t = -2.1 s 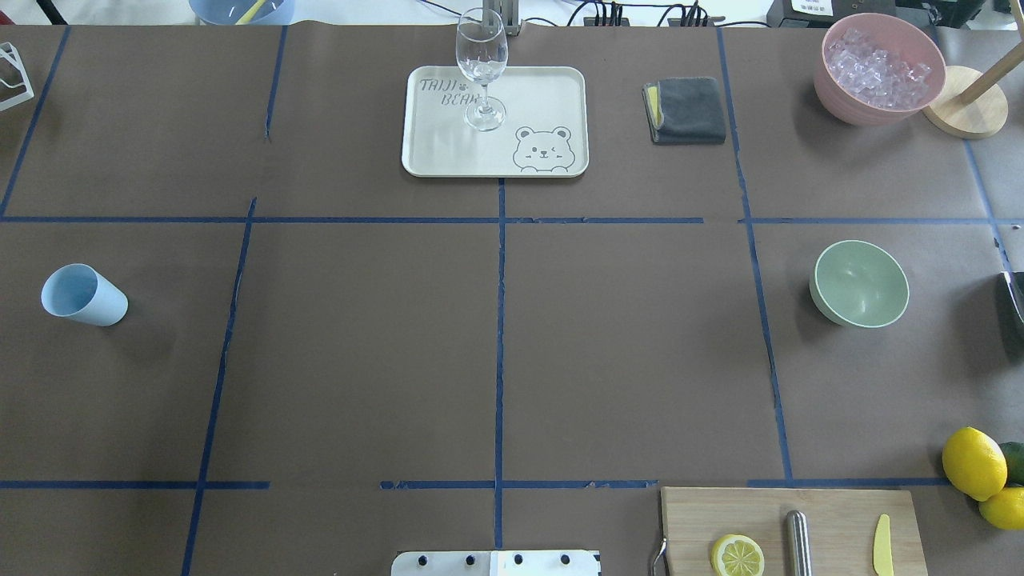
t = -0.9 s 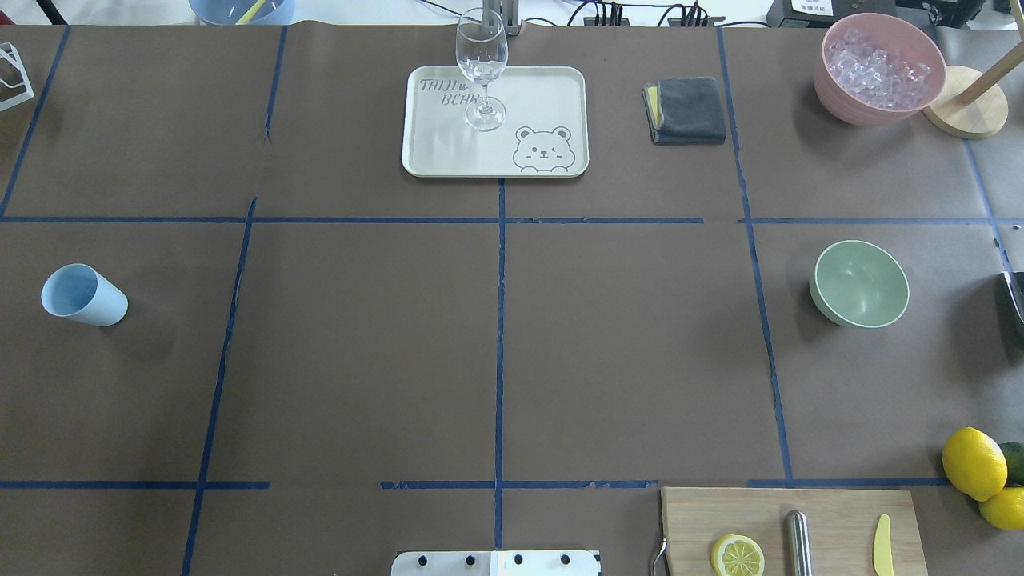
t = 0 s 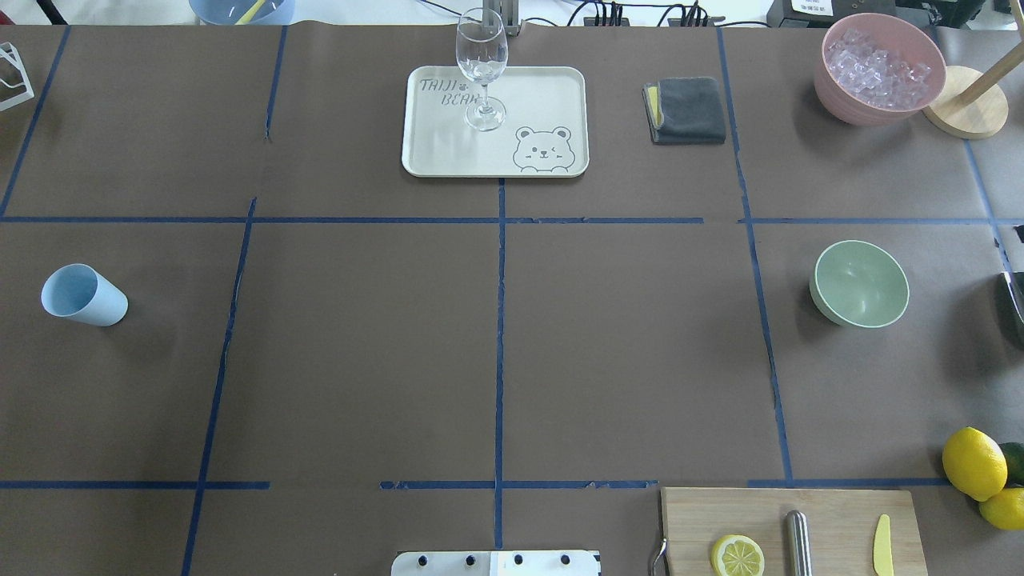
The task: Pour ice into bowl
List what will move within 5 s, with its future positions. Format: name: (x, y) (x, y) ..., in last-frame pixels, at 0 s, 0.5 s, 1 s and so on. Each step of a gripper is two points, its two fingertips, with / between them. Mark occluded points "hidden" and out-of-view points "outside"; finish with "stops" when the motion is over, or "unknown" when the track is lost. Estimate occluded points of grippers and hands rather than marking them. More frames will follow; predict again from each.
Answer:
green bowl: (859, 285) (859, 285) (854, 284) (848, 282) (817, 270) (713, 239) (541, 256) (490, 269) (439, 283) (395, 294) (395, 294)
robot's right gripper: (1016, 234)/outside (893, 272)/(939, 253) (873, 290)/(917, 273) (878, 289)/(906, 279) (861, 254)/(863, 253) (749, 221)/(752, 220) (585, 248)/(588, 248) (459, 271)/(461, 271) (438, 289)/(441, 289) (421, 252)/(471, 250) (573, 166)/(634, 155)

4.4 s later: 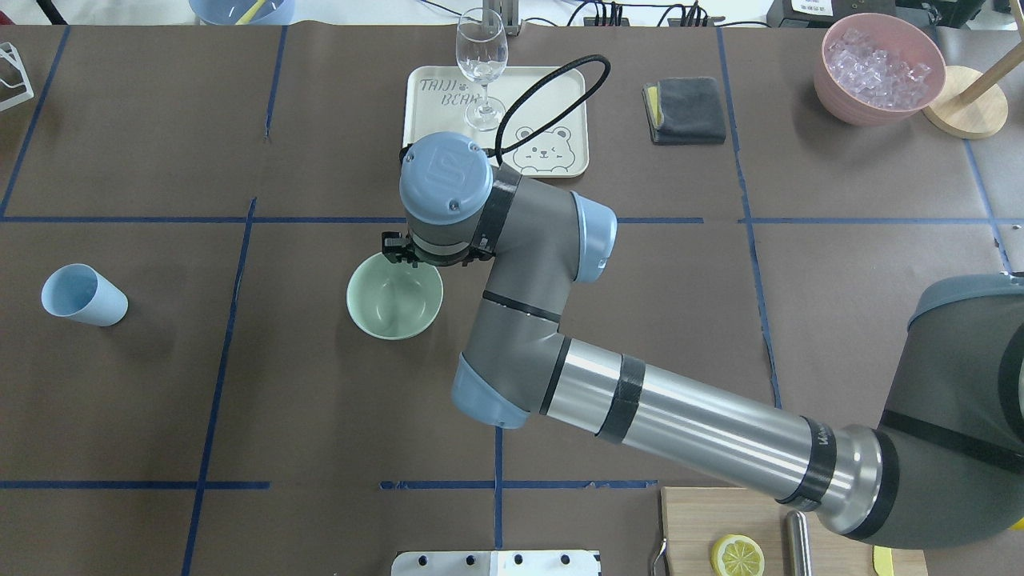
robot's left gripper: outside outside outside outside outside outside/(26, 220) (10, 271)/(71, 283) (25, 313)/(87, 320) (31, 321)/(94, 326) (55, 318)/(116, 323) (45, 291)/(107, 292)
robot's right gripper: (422, 262)/(464, 261) (539, 177)/(601, 169) (799, 117)/(851, 92) outside outside outside outside outside outside stops

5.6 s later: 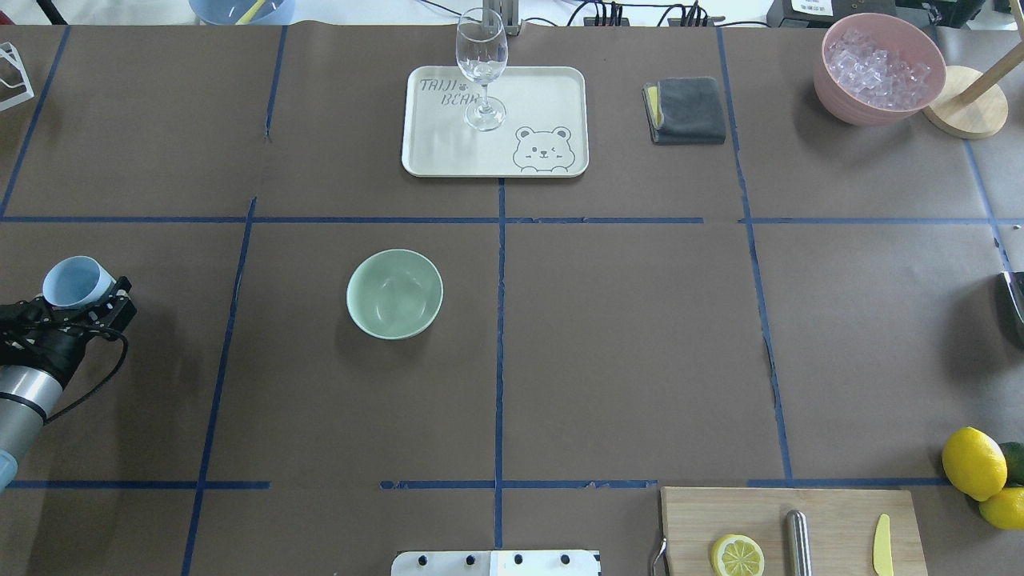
light blue cup: (85, 286) (84, 286) (88, 282) (114, 263) (161, 242) (240, 235) (305, 236) (333, 246) (333, 253) (332, 260) (332, 263)
clear ice cubes: hidden hidden hidden hidden (165, 250) (241, 241) (304, 242) (333, 253) hidden hidden (391, 297)
robot's left gripper: (62, 283)/(123, 282) (68, 286)/(127, 285) (84, 281)/(126, 280) (104, 263)/(148, 267) (160, 229)/(207, 247) (247, 220)/(288, 244) (282, 216)/(314, 245) (309, 217)/(328, 249) (319, 222)/(325, 254) (329, 230)/(326, 259) (331, 233)/(320, 259)

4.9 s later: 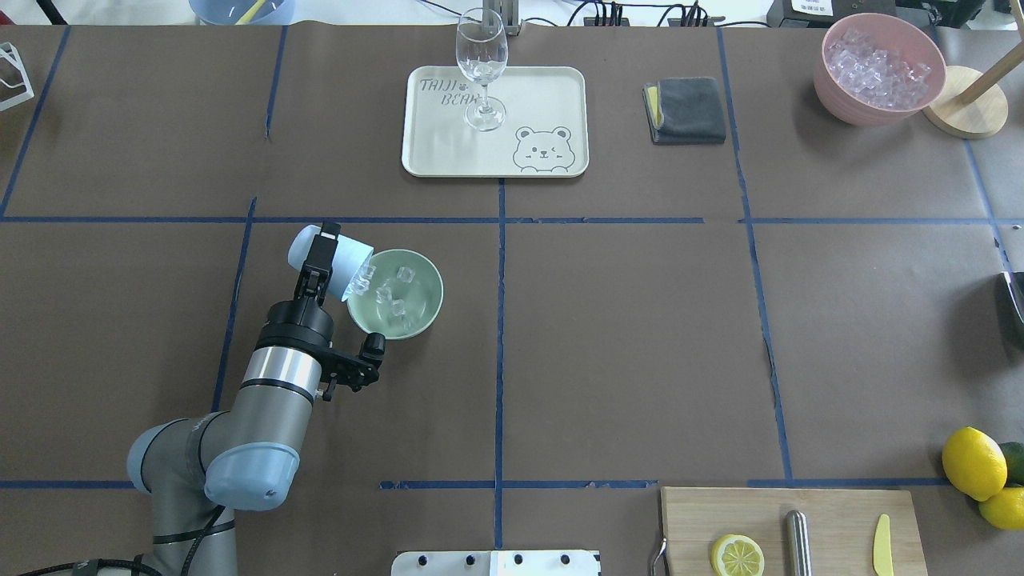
light blue cup: (331, 262) (333, 264) (334, 262) (334, 267) (333, 272) (337, 278) (366, 283) (322, 272) (181, 243) (101, 242) (60, 253)
robot's left gripper: (330, 231)/(321, 258) (333, 237)/(320, 262) (335, 234)/(324, 259) (313, 225)/(329, 254) (312, 253)/(356, 280) (335, 259)/(380, 277) (387, 283)/(418, 293) (341, 277)/(376, 285) (185, 238)/(224, 243) (87, 247)/(128, 247) (50, 251)/(93, 249)

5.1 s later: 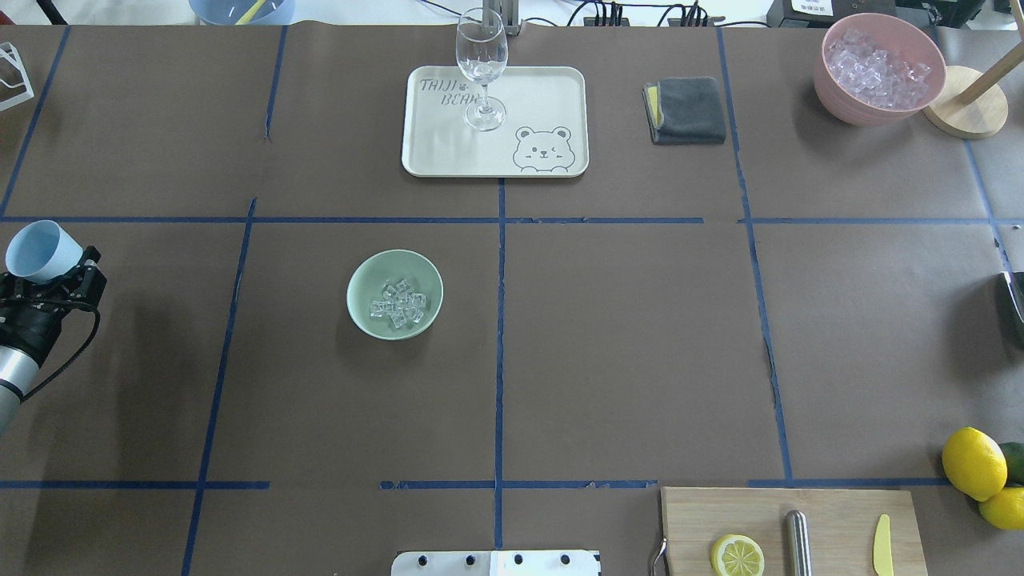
light blue cup: (50, 256) (72, 277) (83, 293) (83, 300) stops
robot's left gripper: (49, 254)/(93, 252) (70, 276)/(113, 276) (70, 290)/(124, 291) (58, 288)/(118, 292) (35, 269)/(96, 285) outside/(39, 233) outside outside outside outside outside
robot's right gripper: outside outside outside outside outside outside outside outside outside (833, 181)/(881, 158) (570, 218)/(634, 208)

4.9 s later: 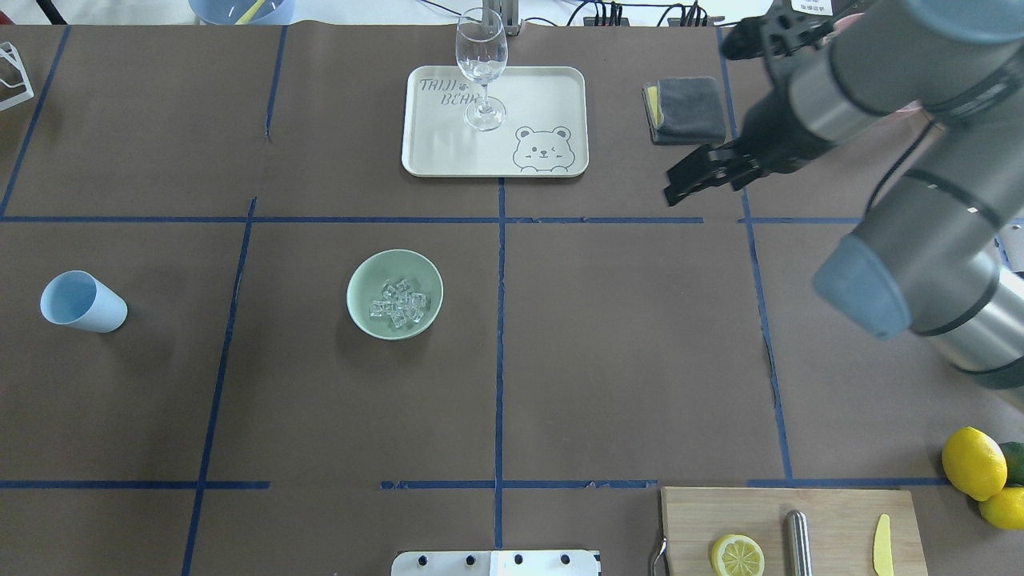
green bowl: (395, 294) (395, 294) (395, 294) (395, 294) (426, 272) (553, 220) (755, 226) (828, 275) (843, 291) stops
clear ice cubes: (400, 302) (400, 302) (400, 302) (400, 302) (430, 283) (546, 236) (741, 242) (812, 286) (829, 301) stops
robot's right gripper: (638, 206)/(699, 192) (450, 243)/(514, 241) (424, 277)/(482, 274) (436, 294)/(462, 292) (452, 272)/(454, 272) (595, 212)/(598, 212) (784, 216)/(786, 215) (860, 263)/(862, 262) (869, 278)/(877, 274) (922, 238)/(968, 221) outside

